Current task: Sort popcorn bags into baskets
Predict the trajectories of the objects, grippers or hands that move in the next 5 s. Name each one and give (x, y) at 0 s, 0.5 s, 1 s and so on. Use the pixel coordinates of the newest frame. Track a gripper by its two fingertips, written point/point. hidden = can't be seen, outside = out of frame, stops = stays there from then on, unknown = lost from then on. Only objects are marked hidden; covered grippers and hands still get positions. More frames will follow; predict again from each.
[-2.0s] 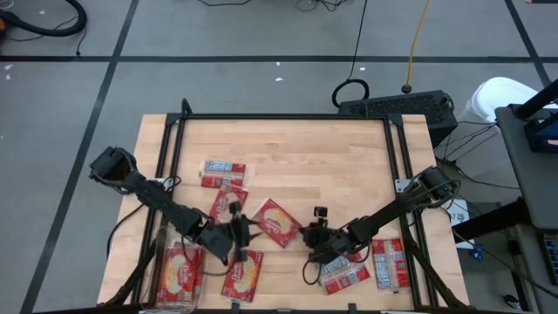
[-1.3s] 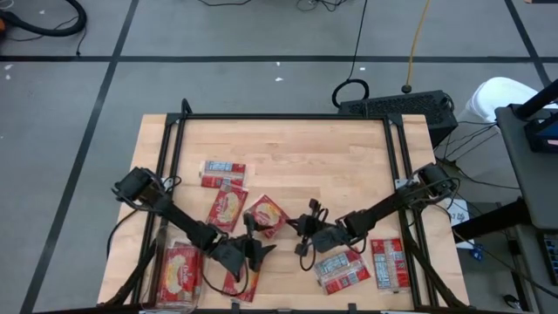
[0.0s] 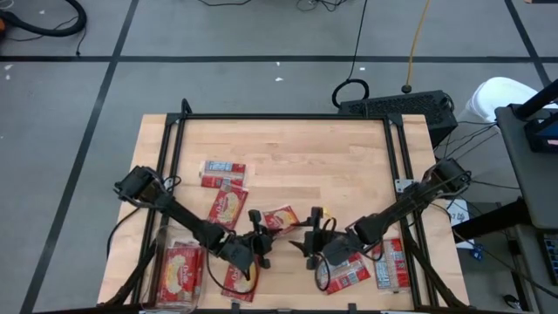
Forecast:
red popcorn bag: (280, 221) (288, 228) (290, 230) (295, 225) (300, 219) (301, 217) (303, 222) (304, 224) (298, 233) (289, 245) (287, 246)
robot's left gripper: (283, 230)/(283, 231) (290, 235)/(290, 236) (290, 236)/(290, 239) (275, 234)/(275, 237) (268, 231)/(269, 234) (275, 228)/(276, 233) (279, 212)/(284, 225) (294, 213)/(296, 224) (295, 232)/(295, 234) (282, 253)/(280, 257) (265, 228)/(263, 243)
robot's right gripper: (289, 240)/(291, 225) (290, 236)/(291, 226) (292, 234)/(292, 233) (297, 237)/(297, 237) (298, 224)/(298, 223) (300, 215)/(301, 215) (303, 221)/(304, 219) (302, 227)/(303, 225) (304, 234)/(305, 228) (313, 261)/(313, 250) (305, 241)/(307, 231)

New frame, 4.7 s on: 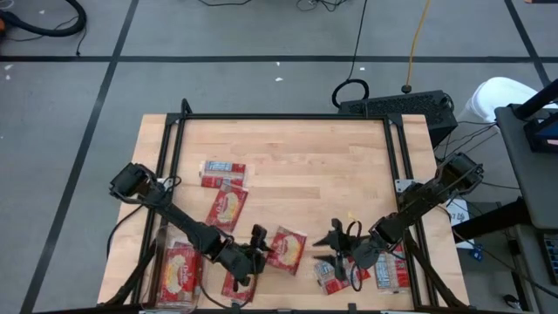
red popcorn bag: (286, 250) (288, 244) (289, 238) (291, 231) (291, 220) (291, 212) (289, 212) (289, 214) (289, 217) (289, 222) (290, 222)
robot's left gripper: (274, 250)/(270, 260) (258, 211)/(260, 225) (271, 241)/(271, 249) (273, 231)/(273, 236) (267, 195)/(269, 200) (271, 182)/(278, 191) (271, 185)/(283, 197) (277, 196)/(278, 197) (282, 196)/(283, 196) (285, 208)/(285, 208) (288, 211)/(288, 214)
robot's right gripper: (311, 255)/(311, 244) (302, 236)/(304, 227) (307, 233)/(310, 225) (309, 233)/(311, 229) (309, 232)/(311, 229) (307, 217)/(311, 211) (309, 222)/(313, 215) (308, 223)/(311, 217) (304, 221)/(307, 215) (299, 230)/(303, 218) (301, 229)/(301, 228)

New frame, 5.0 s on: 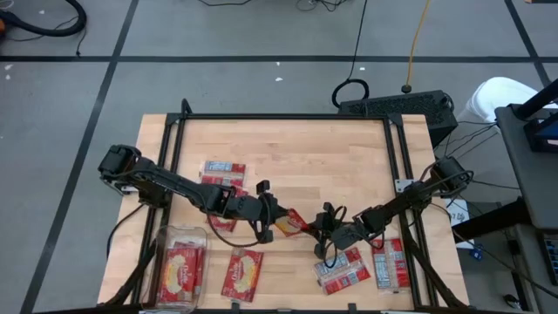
red popcorn bag: (290, 222) (290, 221) (286, 224) (270, 233) (214, 257) (184, 270) (177, 273) (175, 275) (172, 276) stops
robot's left gripper: (288, 211)/(288, 214) (282, 199)/(283, 218) (286, 209)/(286, 218) (267, 224)/(267, 226) (219, 244)/(219, 246) (175, 267)/(174, 269) (173, 263)/(172, 265) (177, 256)/(175, 264) (176, 255)/(176, 265) (179, 253)/(178, 262) (208, 226)/(208, 236)
robot's right gripper: (301, 229)/(301, 228) (300, 227)/(300, 226) (300, 227)/(300, 226) (300, 235)/(301, 228) (301, 238)/(304, 228) (302, 237)/(304, 228) (302, 237)/(304, 228) (302, 237)/(304, 228) (302, 237)/(304, 228) (302, 238)/(304, 228) (302, 244)/(304, 235)

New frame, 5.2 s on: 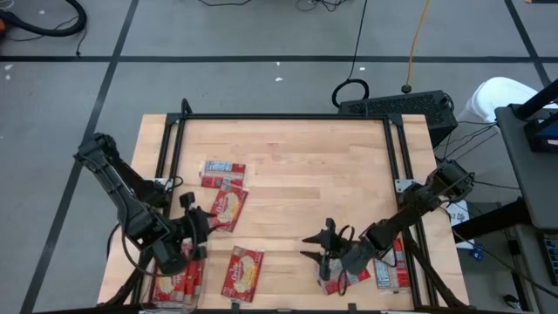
red popcorn bag: (342, 271) (342, 271) (342, 271) (338, 270) (333, 269) (325, 267) (301, 266) (289, 259) stops
robot's left gripper: (218, 215)/(220, 224) (248, 228)/(251, 238) (270, 255)/(271, 265) (273, 249)/(274, 259) (274, 245)/(276, 255) (275, 243)/(277, 253) (274, 245)/(276, 255) (270, 234)/(272, 243) (262, 233)/(264, 243) (269, 242)/(270, 252) (279, 239)/(280, 245)
robot's right gripper: (300, 251)/(302, 241) (310, 275)/(311, 263) (360, 291)/(362, 280) (367, 287)/(369, 275) (366, 274)/(368, 263) (345, 262)/(346, 261) (322, 250)/(322, 250) (301, 235)/(301, 235) (293, 231)/(293, 231) (302, 264)/(303, 259) (298, 288)/(298, 277)

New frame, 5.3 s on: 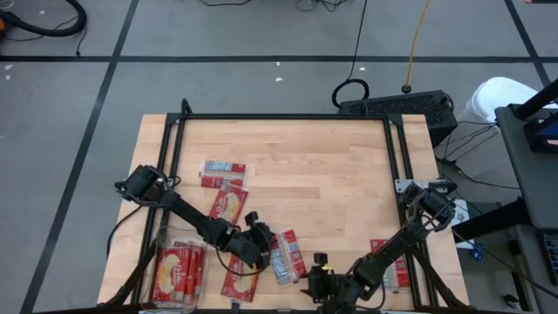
red popcorn bag: (286, 257) (286, 257) (285, 256) (283, 253) (280, 248) (276, 242) (271, 234) (269, 231) (273, 238) (277, 248) (278, 252)
robot's left gripper: (275, 235)/(277, 240) (273, 234)/(274, 239) (273, 232)/(274, 238) (273, 231)/(274, 236) (273, 231)/(274, 236) (272, 247)/(272, 253) (268, 244)/(270, 262) (273, 240)/(274, 248) (274, 243)/(274, 243) (273, 246)/(273, 247) (274, 256)/(274, 257)
robot's right gripper: (300, 289)/(300, 278) (303, 290)/(302, 275) (299, 284)/(297, 269) (299, 275)/(298, 266) (296, 266)/(296, 266) (288, 258)/(288, 258) (282, 247)/(282, 247) (279, 245)/(279, 245) (285, 244)/(285, 240) (287, 253)/(289, 237) (283, 250)/(284, 243)

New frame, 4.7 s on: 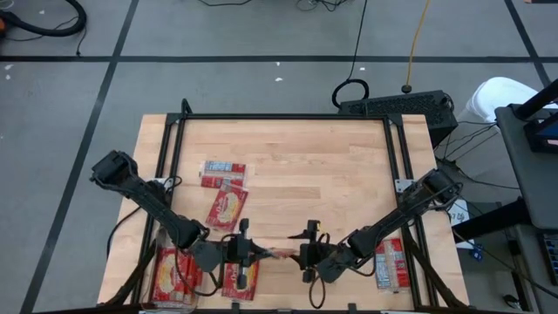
red popcorn bag: (279, 253) (278, 252) (274, 250) (272, 241) (271, 227) (271, 211) (281, 204) (286, 201) stops
robot's left gripper: (274, 254)/(274, 254) (274, 256)/(274, 257) (273, 245)/(274, 258) (256, 232)/(262, 252) (252, 240)/(257, 257) (258, 256)/(260, 272) (268, 257)/(273, 268) (274, 238)/(276, 244) (280, 218)/(278, 223) (282, 212)/(281, 214) (283, 213)/(283, 214)
robot's right gripper: (286, 251)/(288, 236) (283, 247)/(283, 246) (283, 247)/(283, 246) (286, 239)/(287, 239) (279, 234)/(280, 233) (274, 220)/(275, 220) (283, 215)/(283, 215) (285, 212)/(285, 211) (286, 215)/(286, 214) (286, 214)/(286, 214) (286, 211)/(287, 210)

